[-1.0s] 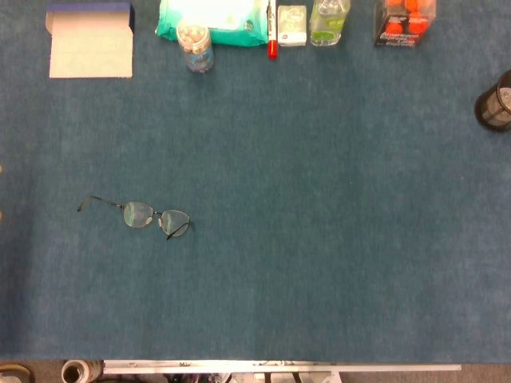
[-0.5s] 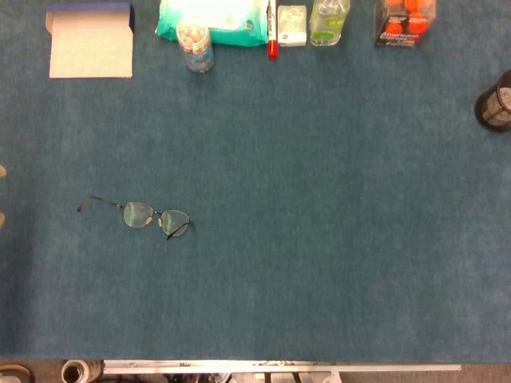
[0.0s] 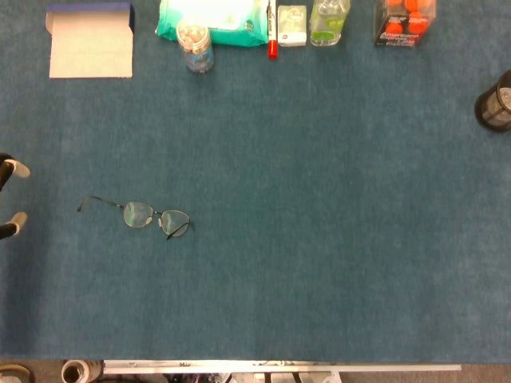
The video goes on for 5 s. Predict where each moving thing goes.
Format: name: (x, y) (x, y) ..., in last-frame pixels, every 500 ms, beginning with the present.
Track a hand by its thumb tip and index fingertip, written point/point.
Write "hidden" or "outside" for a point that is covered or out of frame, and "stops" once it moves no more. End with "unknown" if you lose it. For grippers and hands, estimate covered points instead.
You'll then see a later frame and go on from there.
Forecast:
five-fingered robot hand: (25, 215)/(29, 174) (45, 204)/(51, 157) (67, 194)/(78, 139) (91, 193)/(104, 136) (113, 194)/(128, 140) (136, 203)/(156, 151) (153, 210)/(177, 161) (161, 216)/(187, 168) (154, 213)/(178, 164) (135, 210)/(156, 157) (144, 241)/(169, 188)

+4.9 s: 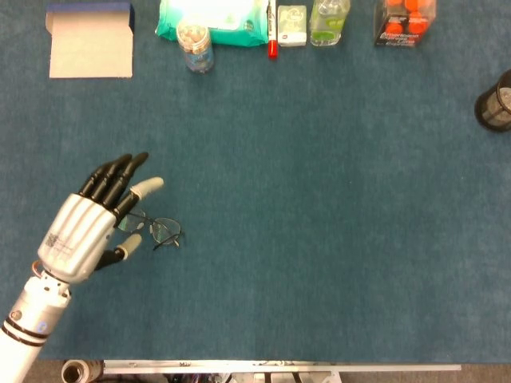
five-fingered robot hand: (140, 235)/(163, 181) (159, 265)/(192, 214) (187, 262)/(220, 211) (195, 245)/(227, 194) (184, 230)/(211, 178) (172, 219)/(197, 168) (163, 214)/(186, 162) (154, 210)/(175, 158) (147, 210)/(169, 159) (144, 212)/(166, 161) (144, 213)/(165, 165)

